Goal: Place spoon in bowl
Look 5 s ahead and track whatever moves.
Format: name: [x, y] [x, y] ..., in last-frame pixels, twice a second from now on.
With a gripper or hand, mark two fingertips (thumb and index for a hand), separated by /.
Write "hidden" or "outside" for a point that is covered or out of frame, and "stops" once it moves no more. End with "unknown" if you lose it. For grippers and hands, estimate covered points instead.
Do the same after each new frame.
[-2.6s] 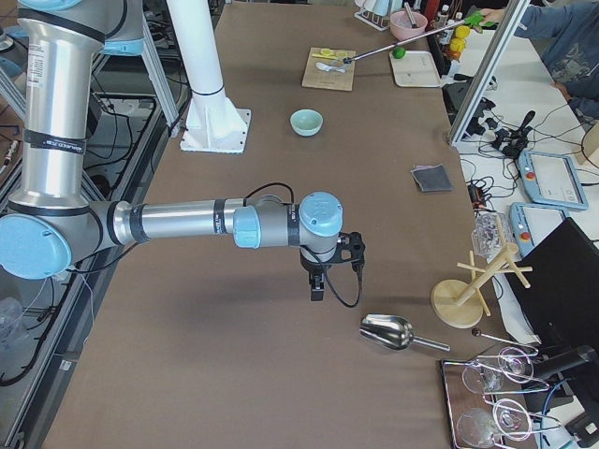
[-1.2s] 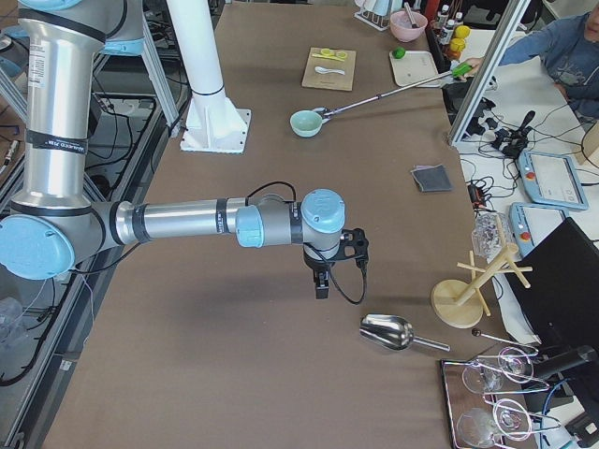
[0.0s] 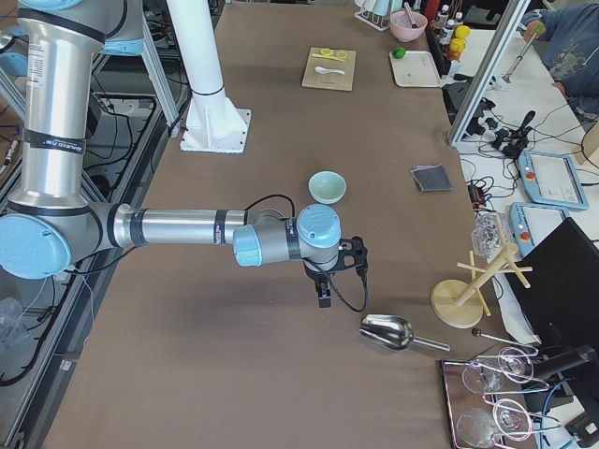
light green bowl: [327, 187] [327, 187] [327, 187] [327, 187] [327, 187] [328, 188] [328, 183] [328, 164] [321, 149] [311, 137] [305, 130]
green-handled reacher tool: [521, 56] [522, 71] [523, 86] stops
left gripper: [325, 307]/[325, 302] [321, 300]/[320, 295] [317, 292]/[316, 288] [320, 266]/[318, 261] [325, 229]/[325, 224] [325, 215]/[325, 211] [324, 200]/[324, 196] [323, 180]/[323, 177] [316, 164]/[316, 161] [305, 150]/[305, 147] [303, 148]/[303, 145]
right gripper: outside outside outside outside [328, 22]/[328, 19] [329, 30]/[329, 27] [331, 40]/[331, 37] [334, 54]/[334, 51] [335, 64]/[335, 60] [334, 70]/[334, 67] [331, 80]/[331, 78]
hand on the left: [534, 33]/[527, 39] [536, 41]/[528, 48] [537, 49]/[529, 58] [538, 54]/[529, 62] [536, 54]/[527, 62] [530, 49]/[520, 50] [525, 46]/[515, 42] [527, 45]/[516, 41] [528, 45]/[518, 41] stops

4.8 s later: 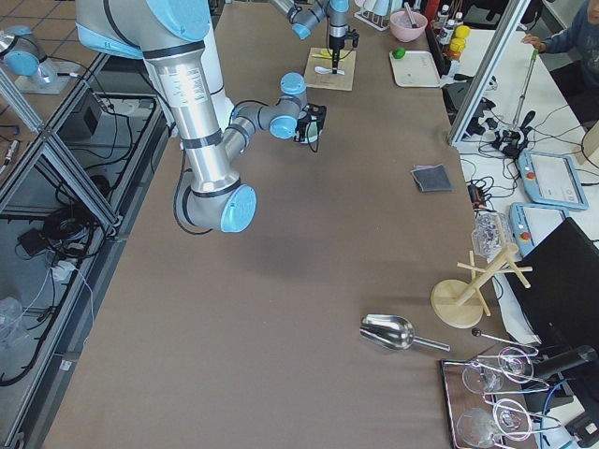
white spoon: [328, 70] [320, 85] [311, 101] [305, 118] [309, 123] [314, 129] stops
left gripper: [299, 142]/[299, 139] [307, 156]/[307, 152] [315, 169]/[315, 165] [320, 191]/[321, 187] [322, 221]/[322, 216] [324, 250]/[324, 246] [323, 288]/[323, 283] [321, 314]/[321, 310] [320, 318]/[320, 314] [319, 323]/[318, 318] [319, 324]/[318, 319]
right gripper: [334, 74]/[334, 71] [327, 88]/[327, 86] [320, 103]/[320, 100] [316, 111]/[316, 108] [327, 84]/[327, 81] [337, 57]/[337, 54] [334, 31]/[334, 28] [324, 15]/[324, 12] [322, 12]/[322, 9] [319, 8]/[319, 6] [318, 7]/[318, 5]

